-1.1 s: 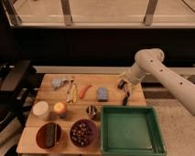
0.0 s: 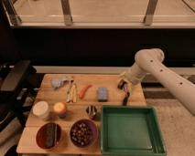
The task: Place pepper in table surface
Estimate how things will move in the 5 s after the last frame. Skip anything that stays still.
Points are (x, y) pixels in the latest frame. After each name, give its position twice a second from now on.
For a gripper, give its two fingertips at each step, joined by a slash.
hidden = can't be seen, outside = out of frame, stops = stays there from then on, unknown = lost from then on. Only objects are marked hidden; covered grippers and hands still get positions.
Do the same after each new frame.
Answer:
robot's right gripper: (133, 93)/(118, 79) (133, 93)/(118, 79) (132, 93)/(118, 78) (121, 90)/(106, 78) (108, 89)/(90, 81) (99, 90)/(80, 86) (98, 90)/(79, 85) (94, 90)/(76, 86) (94, 89)/(76, 86) (93, 89)/(76, 85) (92, 90)/(75, 86)

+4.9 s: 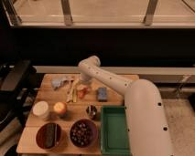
red chili pepper: (84, 91) (84, 91) (83, 91) (82, 88) (84, 80) (86, 72) (86, 69) (86, 76) (85, 84) (84, 89) (84, 93)
robot's right gripper: (92, 90)/(75, 86) (91, 90)/(76, 87) (86, 91)/(80, 89) (83, 87)/(82, 87) (84, 79)/(83, 79) (87, 69)/(85, 69) (86, 67)/(85, 66) (87, 74)/(86, 74) (86, 81)/(85, 81) (87, 89)/(82, 86) (91, 93)/(77, 87)

